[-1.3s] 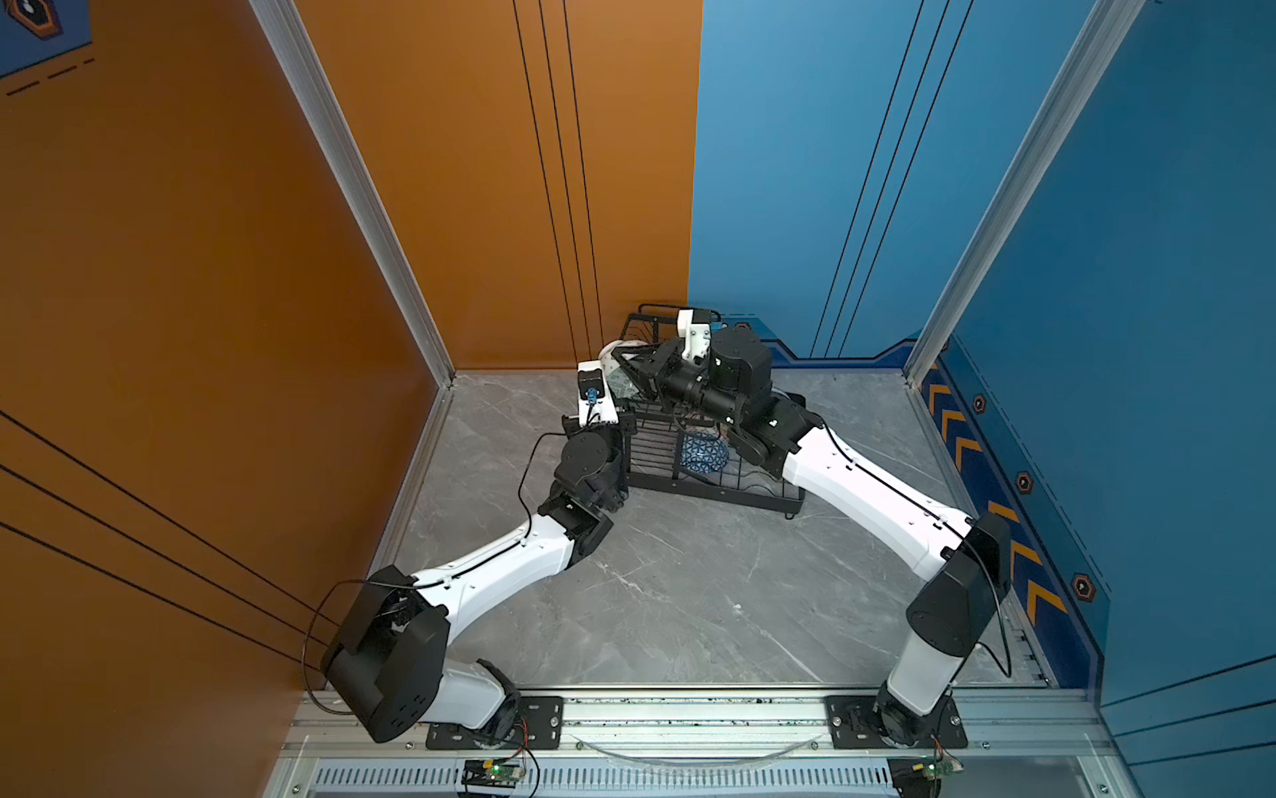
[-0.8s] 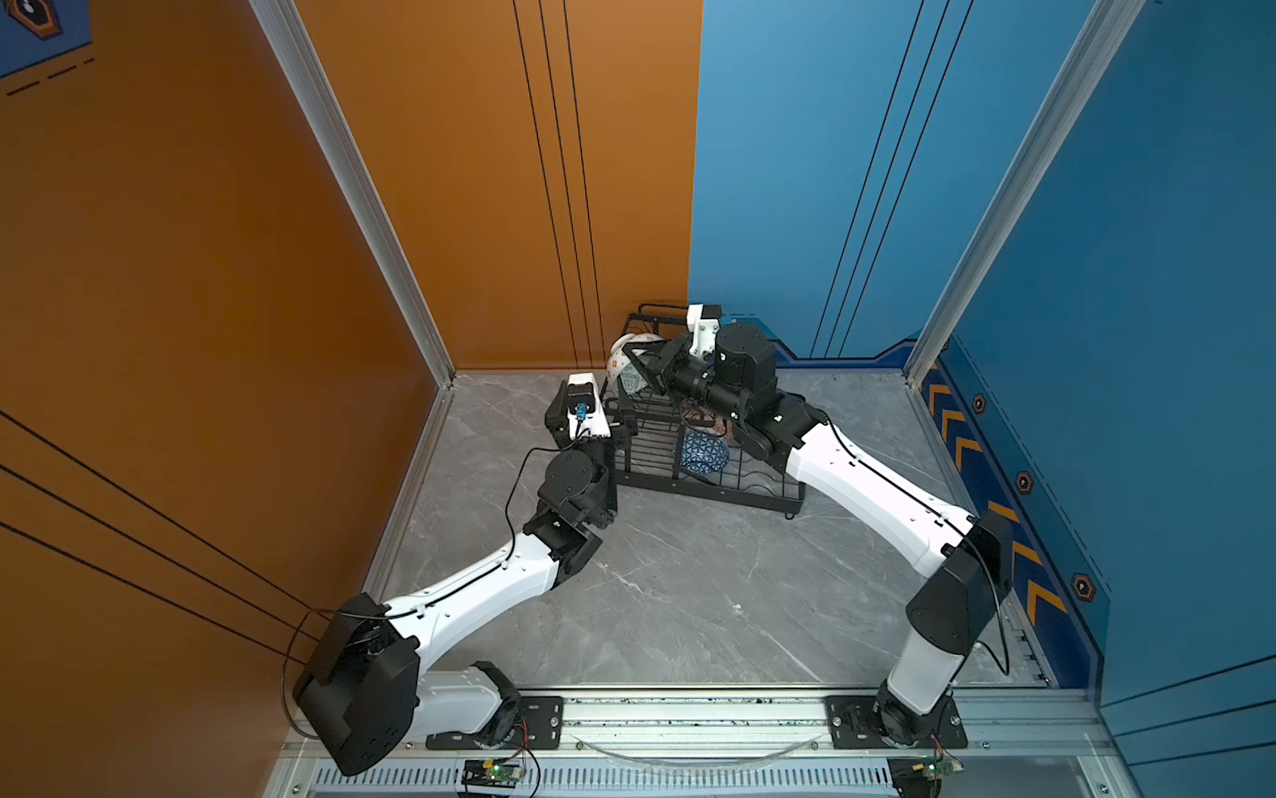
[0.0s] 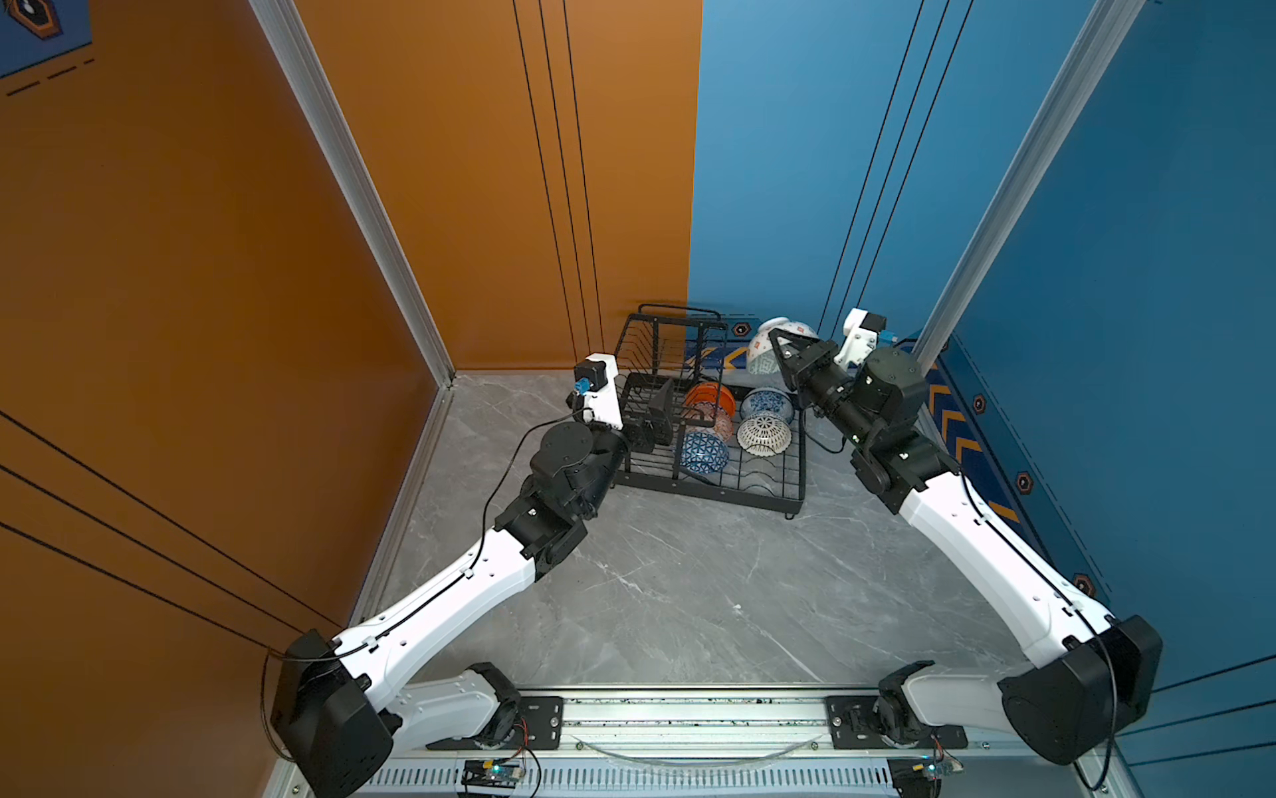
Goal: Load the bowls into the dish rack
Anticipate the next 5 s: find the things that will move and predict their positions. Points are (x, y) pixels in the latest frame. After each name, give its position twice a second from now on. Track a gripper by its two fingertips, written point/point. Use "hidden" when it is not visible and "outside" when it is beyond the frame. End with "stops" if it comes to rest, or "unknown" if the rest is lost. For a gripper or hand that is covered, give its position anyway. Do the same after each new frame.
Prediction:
pale green patterned bowl: (780, 347) (792, 401) (779, 428) (767, 442) (762, 450) (762, 456) (763, 462) stops
robot's left gripper: (615, 375)/(672, 384) (658, 379)/(712, 391) (664, 383)/(716, 396) (664, 383)/(717, 395) (657, 380)/(710, 391) (657, 379)/(708, 390) (657, 379)/(708, 390) (657, 380)/(709, 390) (653, 381)/(705, 392) (651, 380)/(704, 391) (643, 383)/(694, 391)
robot's right gripper: (771, 334)/(771, 336) (790, 396)/(790, 398) (775, 415)/(775, 416) (758, 426)/(759, 428) (754, 436)/(754, 438) (753, 437)/(753, 439) (754, 442)/(754, 443) (756, 451)/(757, 453) (753, 445)/(756, 452) (751, 439)/(756, 453) (749, 420)/(763, 457)

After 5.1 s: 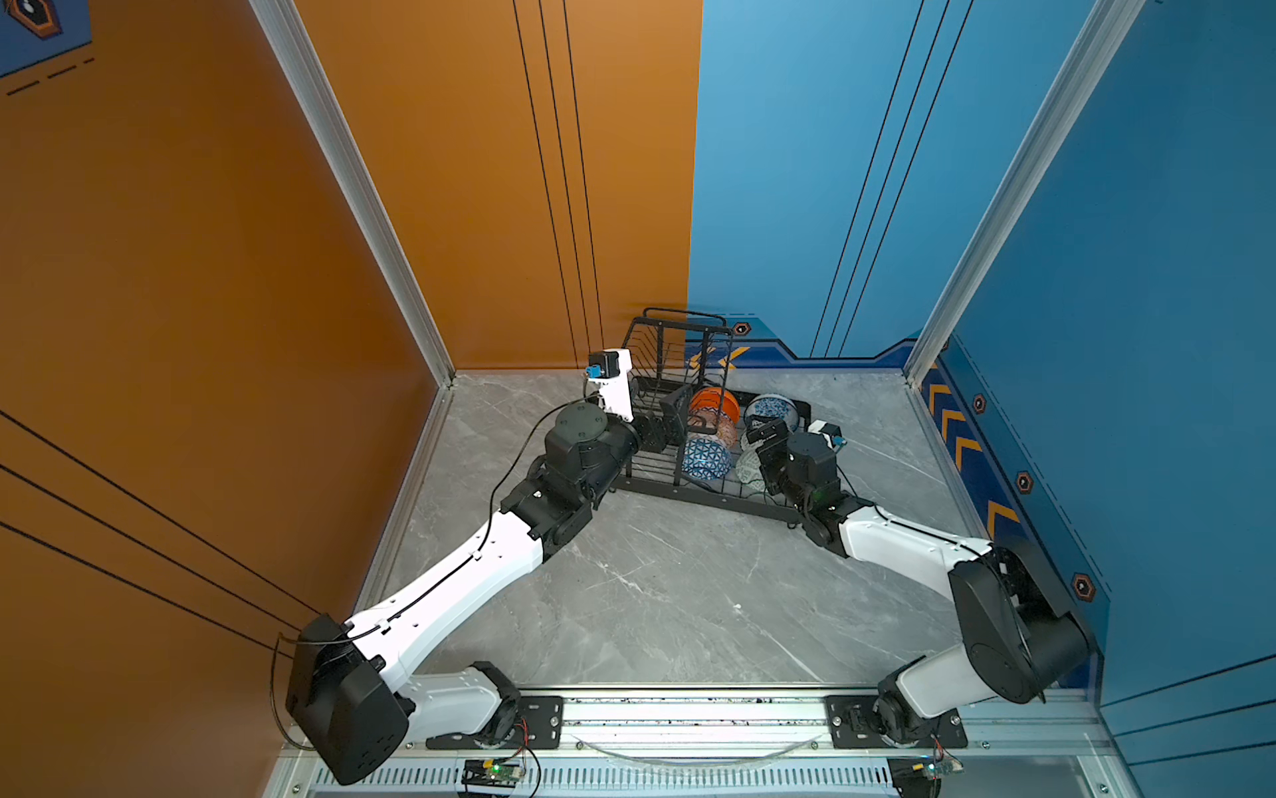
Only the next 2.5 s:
robot's left gripper: (638, 384)/(689, 389) (550, 395)/(603, 387) (470, 477)/(523, 465) (482, 487)/(532, 479) stops
robot's right gripper: (750, 419)/(764, 455) (807, 403)/(831, 439) (888, 444)/(930, 483) (872, 492)/(923, 516) (847, 483)/(898, 497) (841, 473)/(892, 484)

